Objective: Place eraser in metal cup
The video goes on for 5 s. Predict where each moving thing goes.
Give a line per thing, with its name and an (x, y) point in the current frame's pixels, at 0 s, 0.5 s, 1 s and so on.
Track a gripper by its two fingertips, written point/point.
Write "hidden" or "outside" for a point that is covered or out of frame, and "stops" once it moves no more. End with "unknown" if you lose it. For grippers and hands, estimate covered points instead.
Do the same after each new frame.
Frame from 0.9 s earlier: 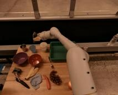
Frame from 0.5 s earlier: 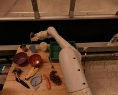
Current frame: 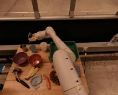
metal spoon: (29, 37) (25, 38) (23, 38) (23, 39) (23, 40) (23, 41) (22, 41) (22, 41) (21, 40) (20, 40) (21, 41)
robot's right gripper: (29, 40)/(30, 38) (24, 40)/(25, 38) (22, 39)/(23, 37) (22, 41)/(23, 39) (22, 43)/(23, 41) (22, 43)/(23, 41) (22, 43)/(23, 41) (23, 43)/(24, 41) (20, 42)/(21, 40) (20, 42)/(21, 40) (21, 43)/(22, 41)

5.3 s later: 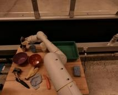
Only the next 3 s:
metal spoon: (22, 41) (21, 42) (20, 41) (18, 41) (18, 43) (18, 43) (18, 43)
metal cup: (23, 48) (22, 48) (21, 49) stops
robot's right gripper: (22, 44)/(23, 42) (21, 44)/(22, 42) (19, 43)/(20, 41) (17, 43)/(18, 41) (17, 45)/(18, 43) (16, 47)/(19, 43) (16, 49)/(20, 41)

